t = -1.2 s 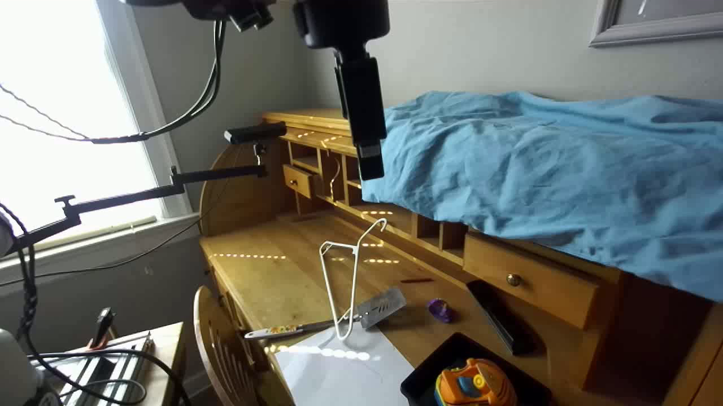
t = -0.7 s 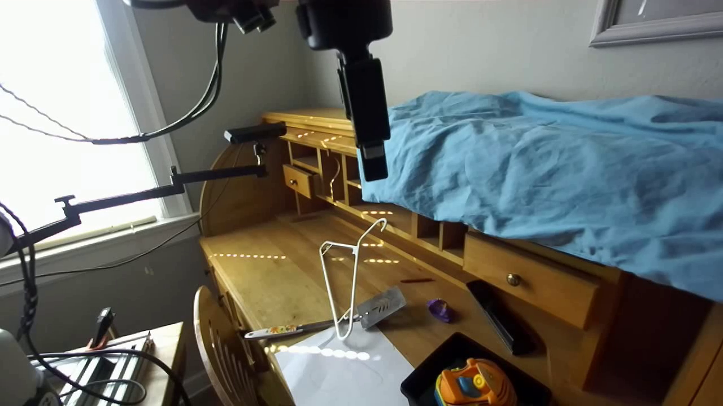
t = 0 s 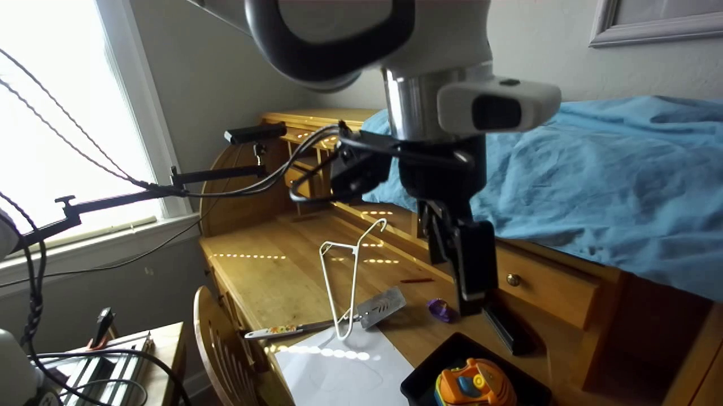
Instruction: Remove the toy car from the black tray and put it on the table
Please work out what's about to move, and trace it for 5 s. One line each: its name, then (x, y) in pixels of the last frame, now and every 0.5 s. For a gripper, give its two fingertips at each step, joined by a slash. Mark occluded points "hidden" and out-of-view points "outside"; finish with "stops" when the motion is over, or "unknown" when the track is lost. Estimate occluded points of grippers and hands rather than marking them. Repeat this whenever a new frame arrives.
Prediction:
gripper: (469, 311)/(441, 264) (467, 367)/(444, 316) (466, 371)/(443, 320) outside/(432, 364) outside/(446, 366) outside/(450, 367) outside/(460, 369) (507, 400)/(477, 358) outside/(469, 369) outside/(468, 372) outside/(465, 374)

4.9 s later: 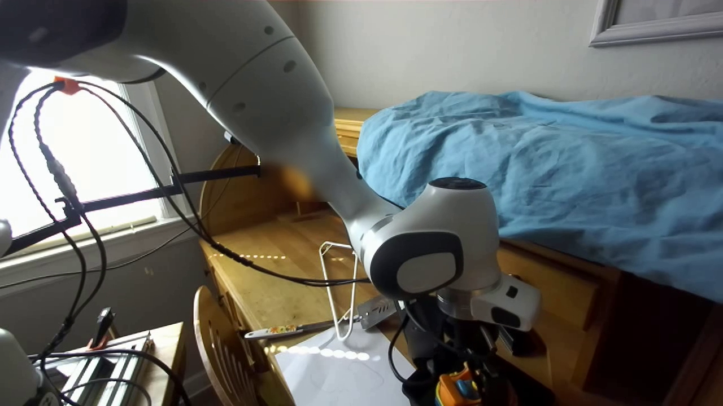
orange toy car: (474, 395) (465, 384) (450, 364) (419, 340) (388, 326) (379, 343) (393, 365) (398, 360) (403, 357) stops
gripper: outside/(466, 373) (469, 405)/(450, 365) (462, 367)/(444, 337) (425, 334)/(407, 312) (401, 324)/(376, 309) (394, 344)/(368, 328) (412, 367)/(385, 348) (419, 362)/(392, 343) (419, 355)/(389, 336) (411, 370)/(383, 343) (384, 365)/(352, 332)

